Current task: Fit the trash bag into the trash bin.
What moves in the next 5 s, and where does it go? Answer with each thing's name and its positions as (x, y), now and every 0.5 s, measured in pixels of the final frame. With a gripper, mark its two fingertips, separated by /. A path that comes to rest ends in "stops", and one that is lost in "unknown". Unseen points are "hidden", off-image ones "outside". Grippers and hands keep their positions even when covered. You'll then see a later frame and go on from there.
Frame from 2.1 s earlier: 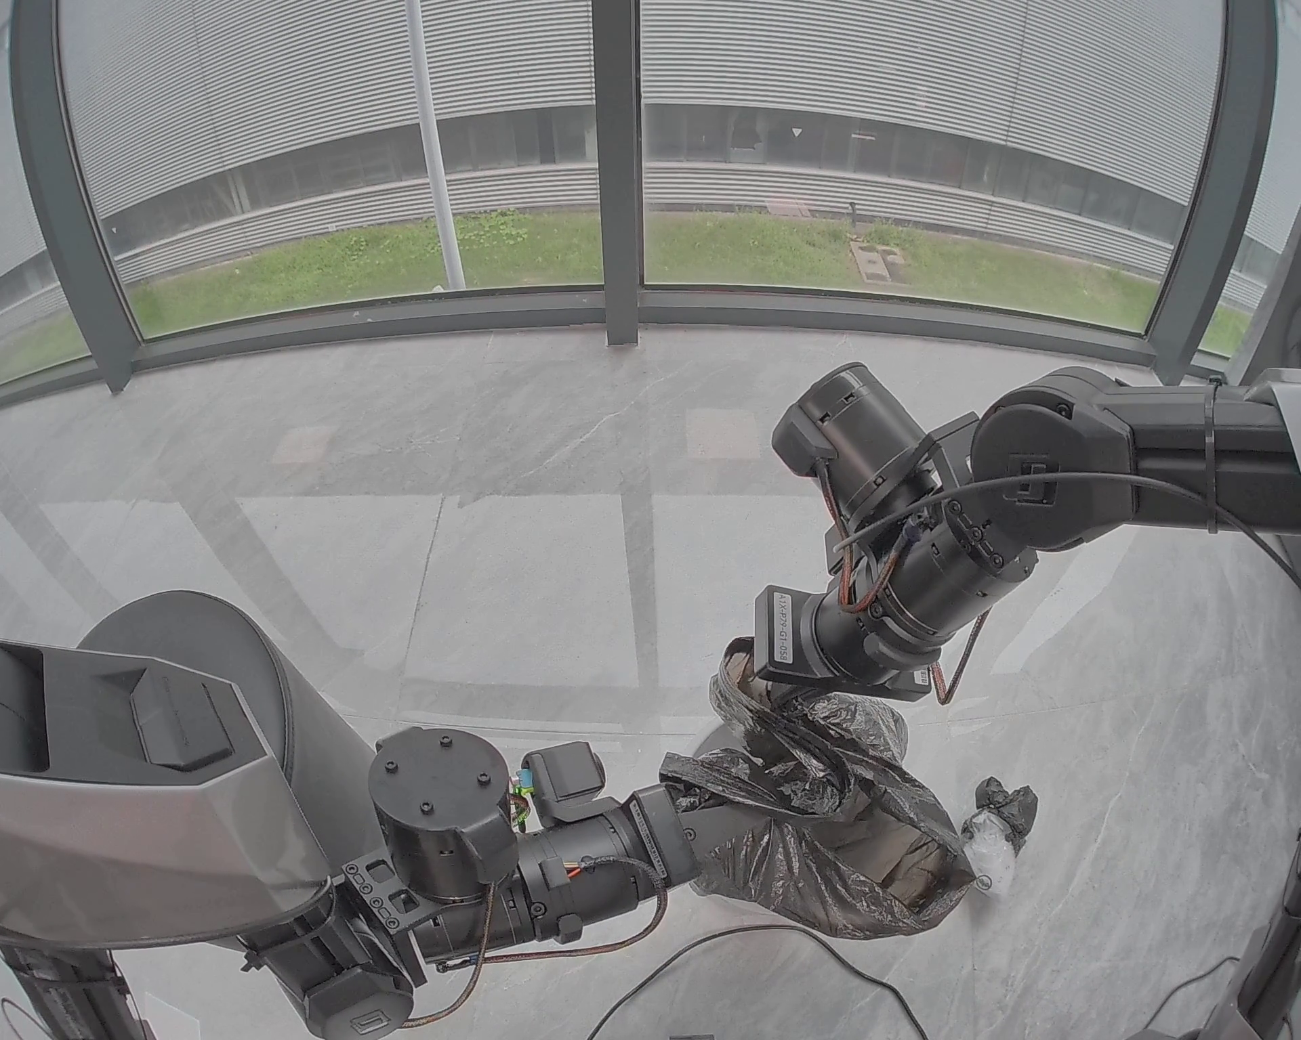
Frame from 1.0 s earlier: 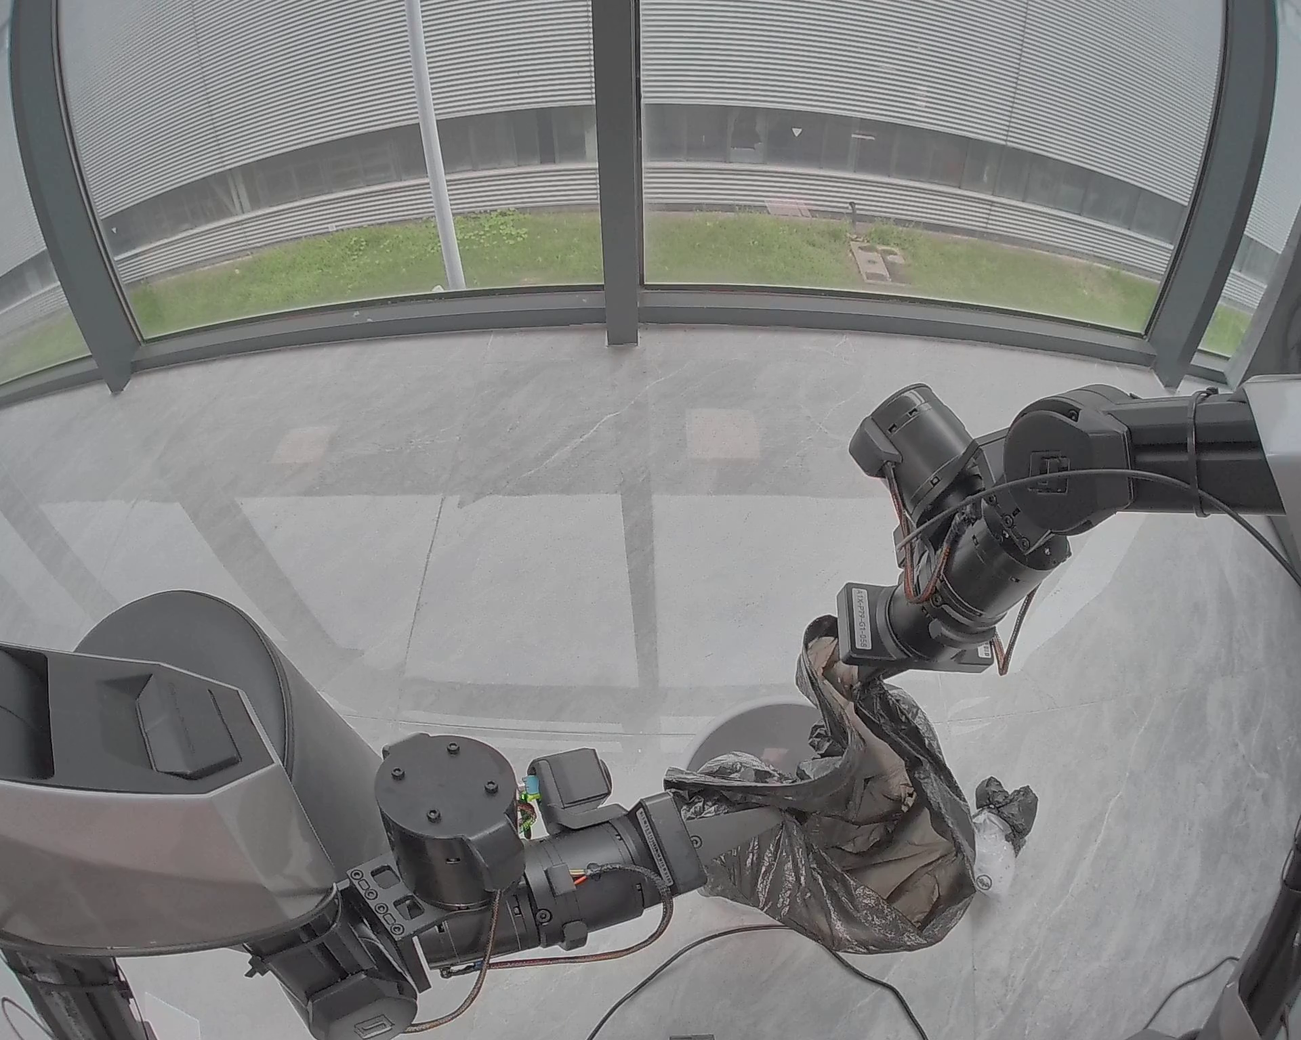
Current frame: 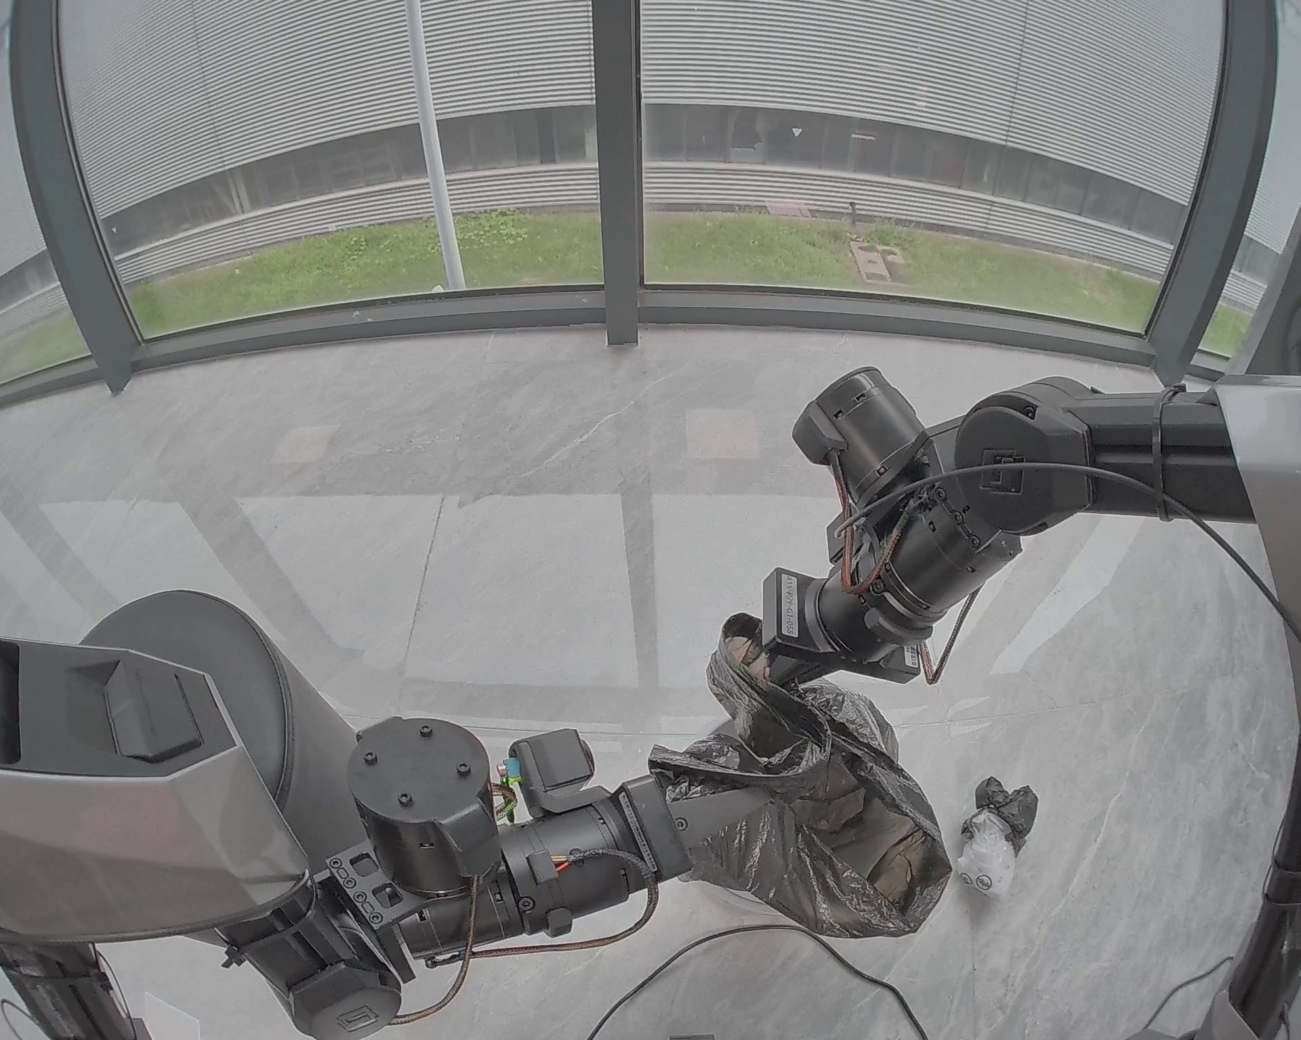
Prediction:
black trash bag: (813, 794) (829, 788) (838, 780) (840, 780) (797, 778) (794, 778) (791, 778) (787, 777) (784, 775) (788, 770) (794, 765)
robot's left gripper: (762, 799)/(764, 797) (771, 799)/(774, 797) (783, 784)/(786, 783) (799, 756)/(801, 755) (733, 772)/(735, 771) (697, 780)/(699, 779) (694, 715)/(696, 714) (737, 744)/(739, 743) (664, 733)/(667, 732) (699, 704)/(701, 703) (675, 717)/(736, 688)
robot's right gripper: (778, 670)/(783, 671) (864, 648)/(868, 649) (852, 661)/(857, 661) (864, 678)/(868, 678) (833, 669)/(837, 668) (869, 675)/(874, 674) (843, 677)/(848, 677) (884, 683)/(888, 682) (854, 692)/(858, 691) (882, 678)/(886, 678) (893, 678)/(897, 678)

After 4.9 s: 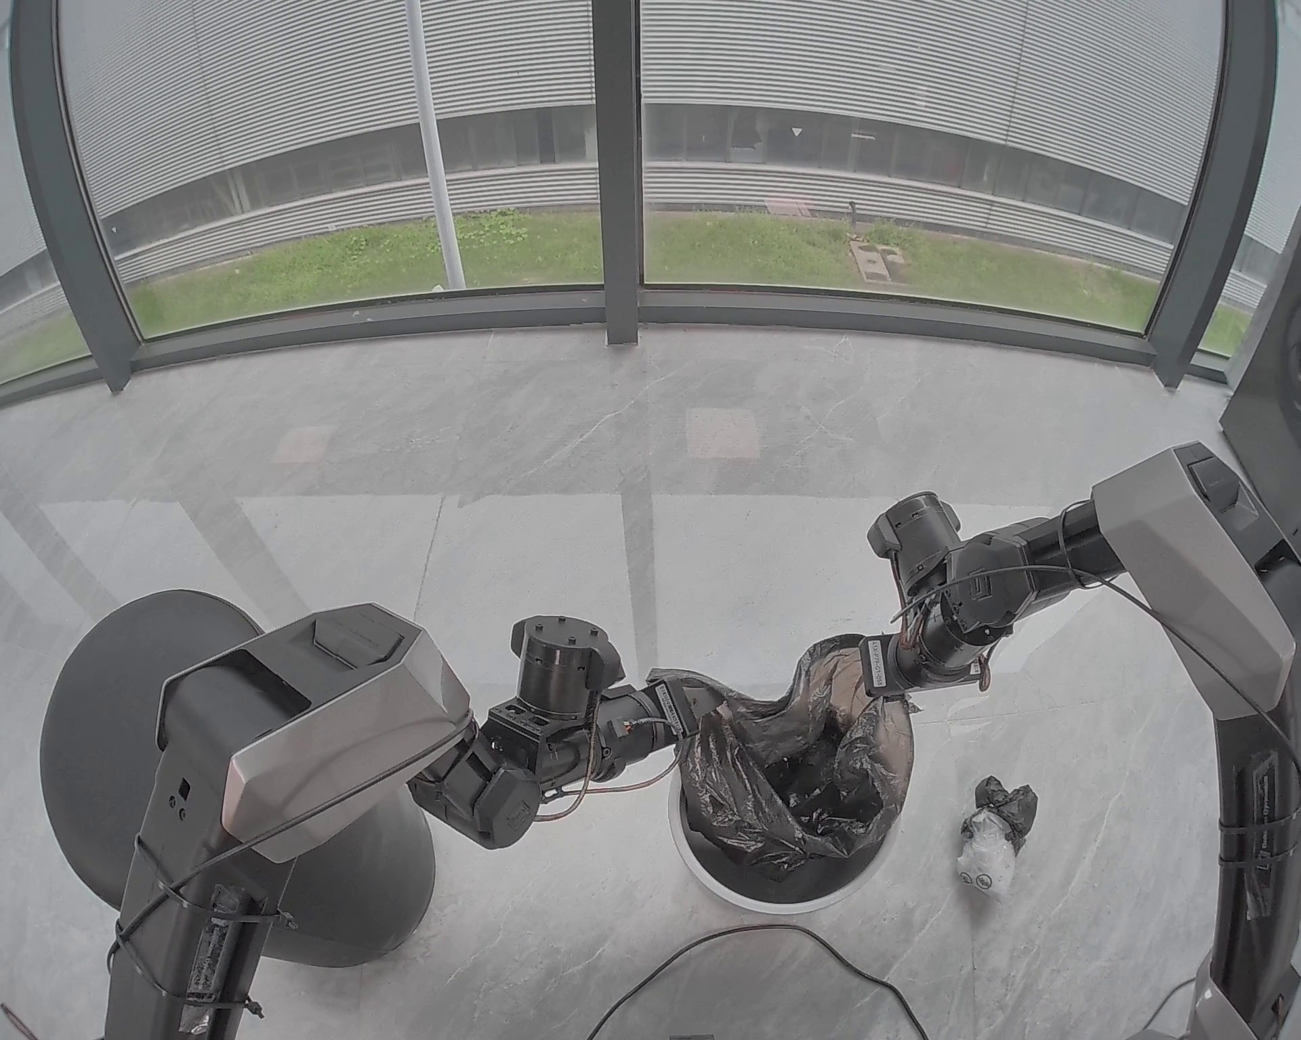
robot's left gripper: (685, 713)/(726, 694) (659, 723)/(728, 691) (615, 747)/(692, 724) (610, 739)/(690, 723) (610, 725)/(692, 721) (599, 753)/(688, 752) (564, 796)/(661, 808) (555, 828)/(654, 844) stops
robot's right gripper: (894, 678)/(898, 677) (886, 675)/(890, 675) (891, 678)/(895, 678) (890, 686)/(921, 682) (864, 685)/(948, 675) (822, 741)/(906, 694) (765, 787)/(838, 712) (746, 842)/(811, 768) (750, 858)/(813, 788) (743, 839)/(806, 775) (755, 837)/(818, 775)

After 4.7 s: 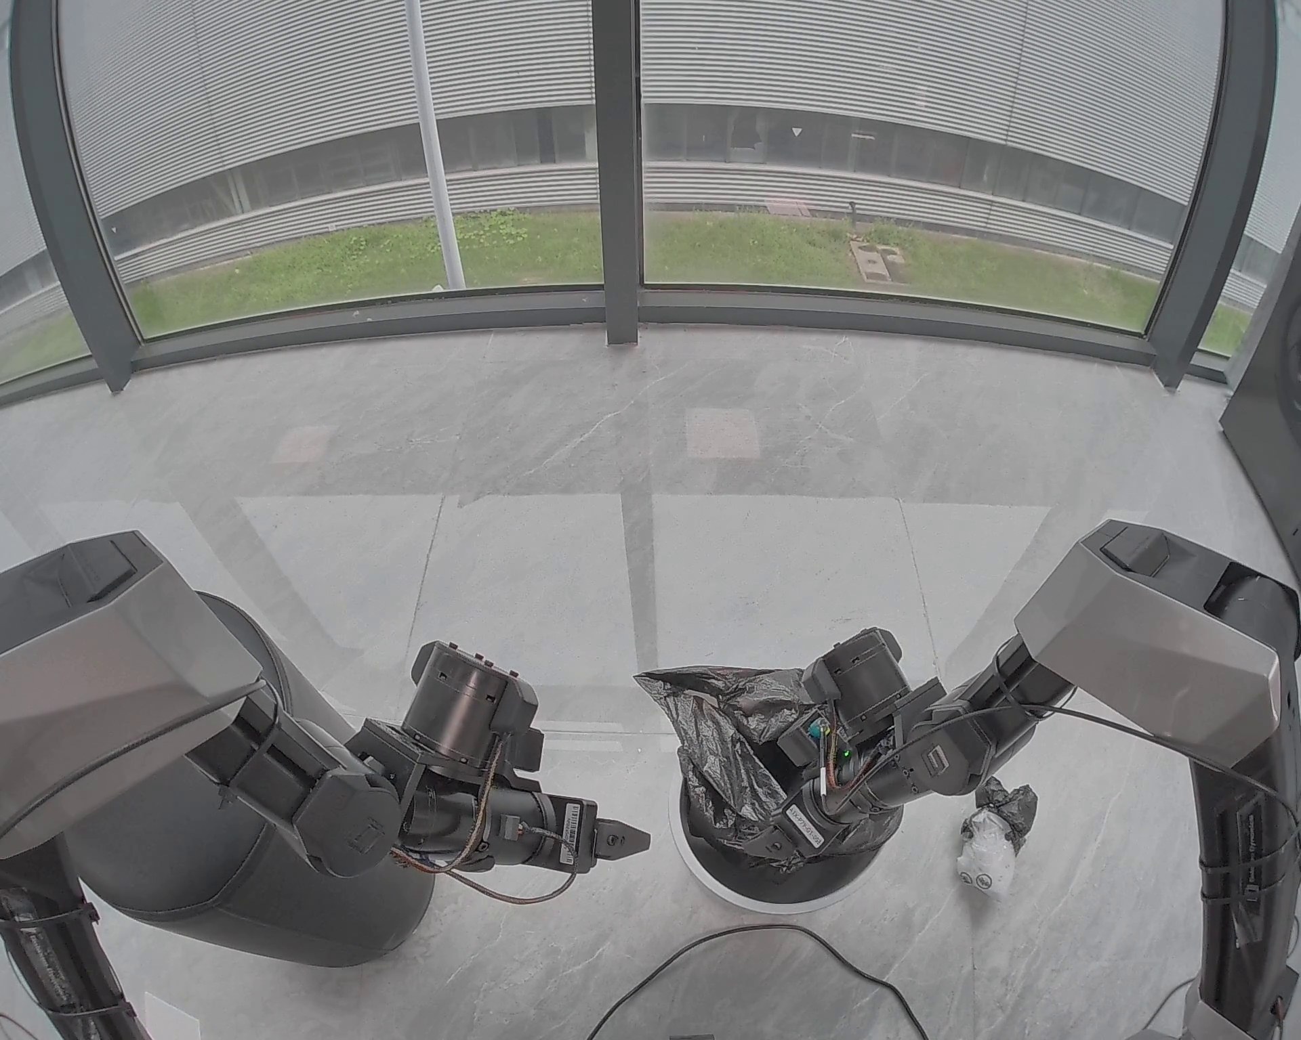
black trash bag: (783, 764) (783, 766) (783, 768) (781, 785) (780, 810) (787, 815) (789, 808) stops
robot's left gripper: (547, 826)/(646, 841) (547, 826)/(646, 841) (546, 826)/(645, 840) (549, 827)/(648, 842) (559, 828)/(659, 845) (614, 774)/(715, 788) (706, 737)/(806, 750) (694, 775)/(792, 785) (626, 805)/(722, 814) (560, 765)/(652, 769) (602, 721)/(696, 735)
robot's right gripper: (750, 835)/(813, 773) (765, 832)/(809, 789) (782, 812)/(785, 809) (785, 873)/(787, 869) (799, 933)/(800, 929) (804, 957)/(811, 932) (798, 994)/(816, 907) (890, 811)/(930, 735) (920, 788)/(967, 718) (910, 798)/(958, 725) (900, 792)/(949, 722)

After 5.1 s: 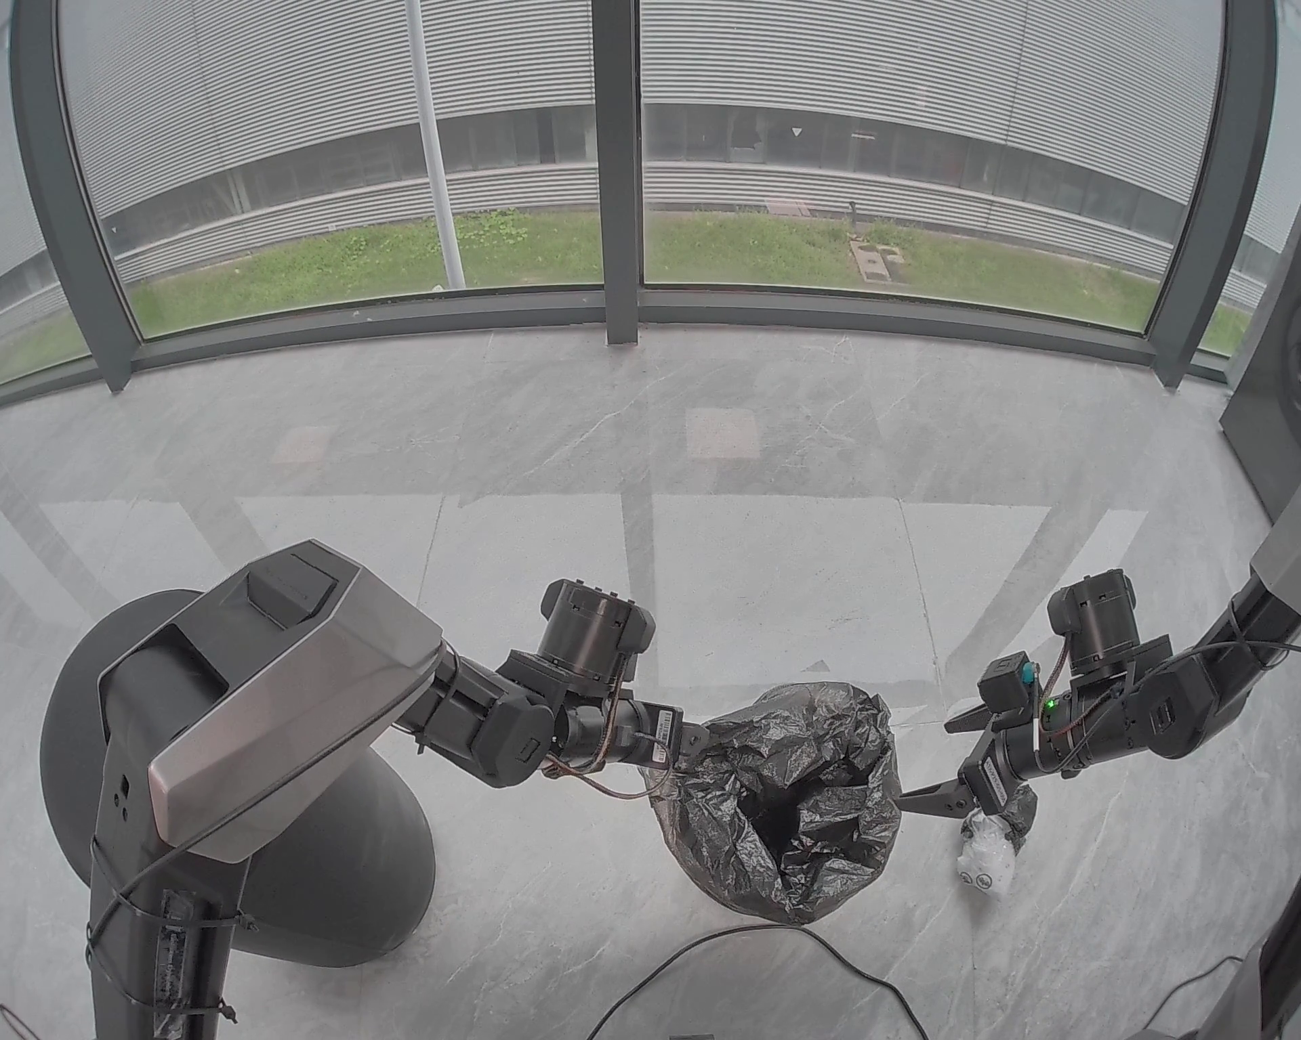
black trash bag: (781, 802) (781, 802) (780, 803) (779, 804) (779, 804) (779, 804) (779, 804) (779, 806) (770, 803) (759, 801) (683, 803)
crumpled black and white plastic bundle: (996, 835) (996, 835) (996, 835) (996, 835) (996, 835) (996, 835) (996, 835) (996, 835) (991, 833) (982, 831) (928, 840)
robot's left gripper: (610, 719)/(703, 735) (659, 710)/(750, 729) (667, 683)/(754, 698) (625, 685)/(708, 695) (619, 661)/(706, 667) (611, 750)/(707, 763) (638, 812)/(738, 834) (640, 799)/(740, 819) (632, 787)/(734, 796) (621, 793)/(728, 797) (613, 798)/(722, 803)
robot's right gripper: (900, 792)/(949, 722) (901, 790)/(950, 720) (901, 791)/(950, 721) (899, 795)/(948, 725) (906, 768)/(960, 702) (902, 755)/(962, 694) (875, 737)/(943, 689) (861, 731)/(929, 687) (873, 721)/(944, 674) (931, 719)/(1003, 675) (951, 713)/(1022, 673)

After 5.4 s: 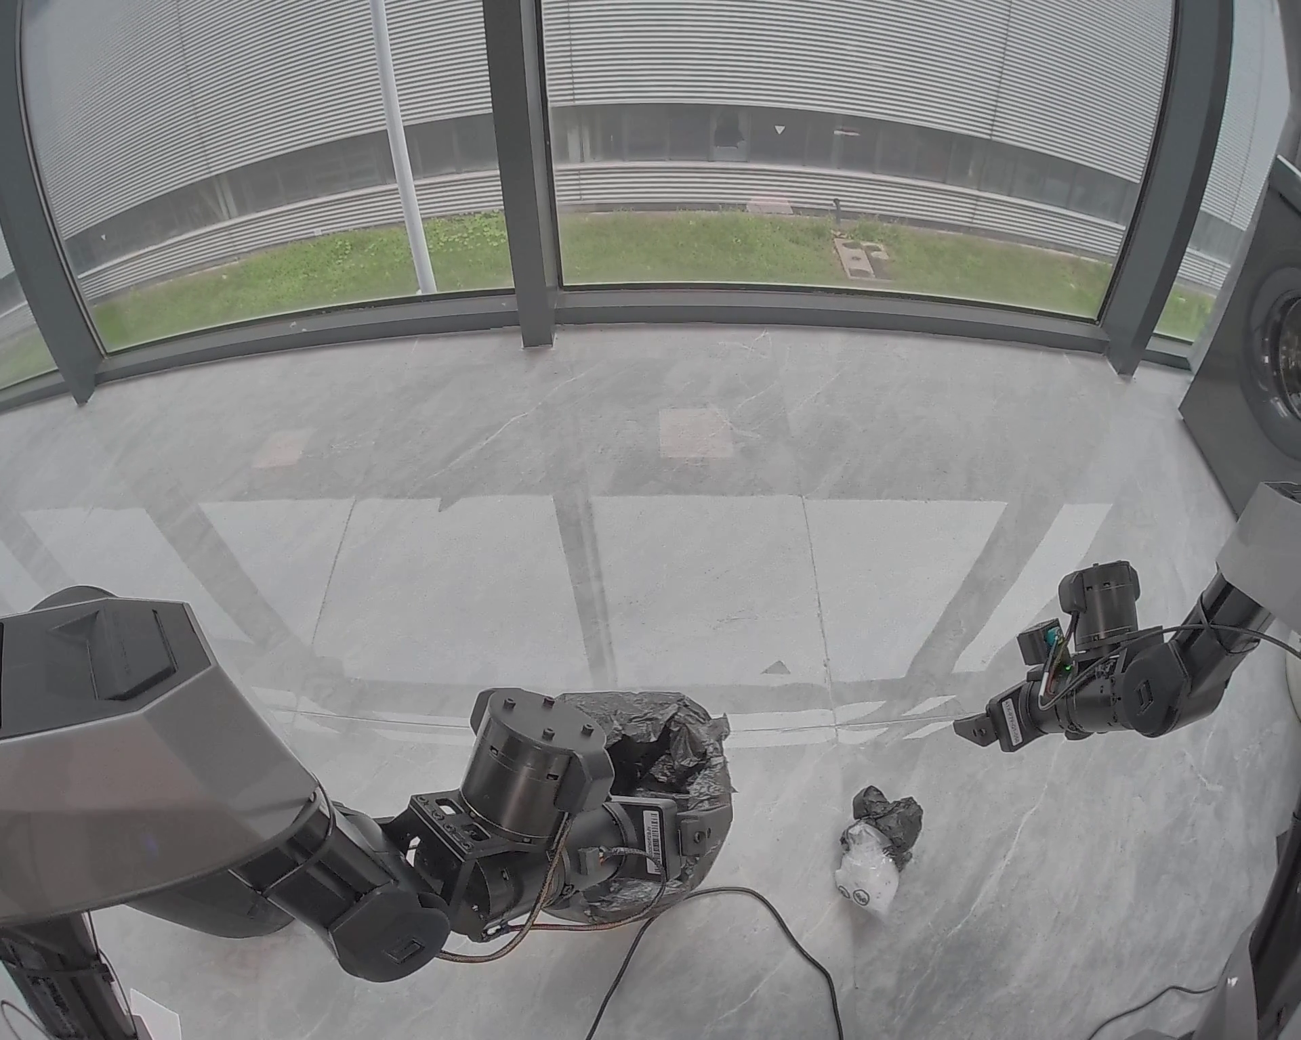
black trash bag: (610, 806) (575, 791) (576, 751) (577, 729) (577, 729) (577, 729) (577, 729) (577, 729) (577, 729) (582, 730) (613, 726)
crumpled black and white plastic bundle: (876, 849) (850, 841) (847, 811) (846, 796) (846, 798) (848, 799) (848, 772) (858, 748) (860, 662) (765, 577) (646, 646)
robot's left gripper: (615, 805)/(726, 812) (639, 795)/(751, 781) (636, 798)/(748, 786) (634, 812)/(745, 803) (623, 840)/(734, 837) (613, 859)/(723, 857) (612, 859)/(722, 857) (614, 854)/(724, 856) (625, 826)/(735, 830) (589, 703)/(703, 715) (542, 640)/(657, 646)
robot's right gripper: (961, 717)/(1032, 679) (945, 679)/(1014, 643) (908, 684)/(977, 647) (856, 599)/(925, 571) (832, 677)/(895, 653) (829, 802)/(889, 782) (850, 768)/(856, 766) (850, 730)/(856, 728) (877, 650)/(883, 649) (747, 528)/(755, 527) (628, 657)/(636, 653)

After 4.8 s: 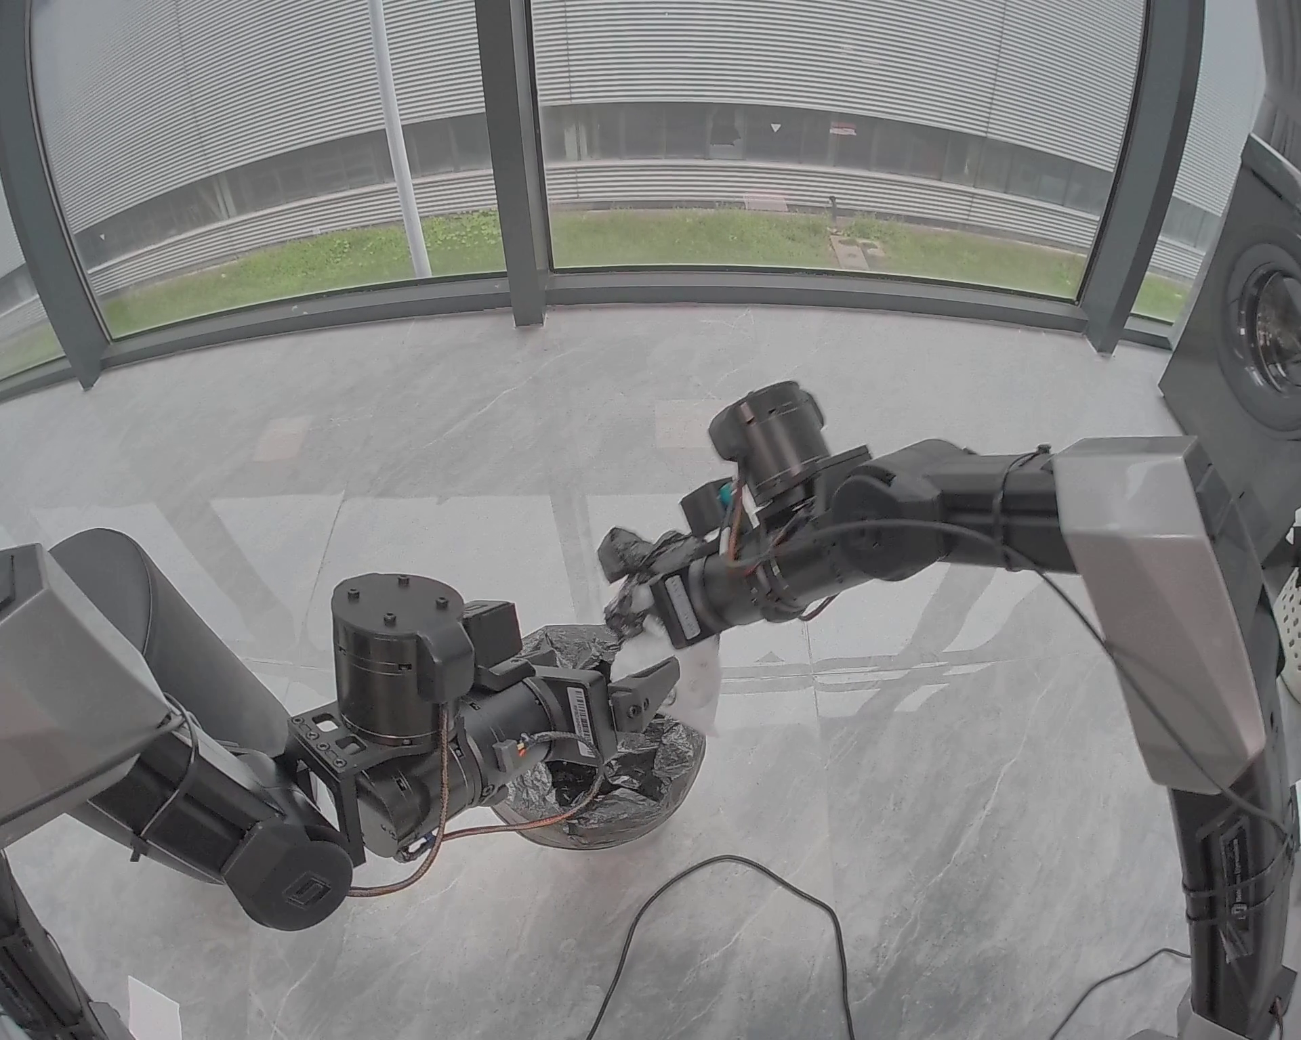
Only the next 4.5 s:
black trash bag: (589, 731) (648, 717) (652, 719) stops
crumpled black and white plastic bundle: (657, 620) (630, 685) (637, 707) (645, 730) (650, 751) (650, 764) stops
robot's left gripper: (559, 659)/(674, 667) (535, 617)/(650, 619) (536, 611)/(652, 613) (532, 622)/(648, 626) (531, 634)/(647, 640) (521, 650)/(638, 659) (518, 651)/(635, 661) (521, 654)/(638, 664) (469, 628)/(586, 638) (258, 601)/(355, 601)
robot's right gripper: (648, 613)/(657, 610) (621, 660)/(629, 655) (642, 657)/(648, 651) (610, 692)/(675, 639) (617, 691)/(678, 632) (610, 777)/(657, 711) (616, 738)/(666, 673) (663, 624)/(724, 557) (929, 650)/(1018, 613) (1189, 507)/(1267, 489)

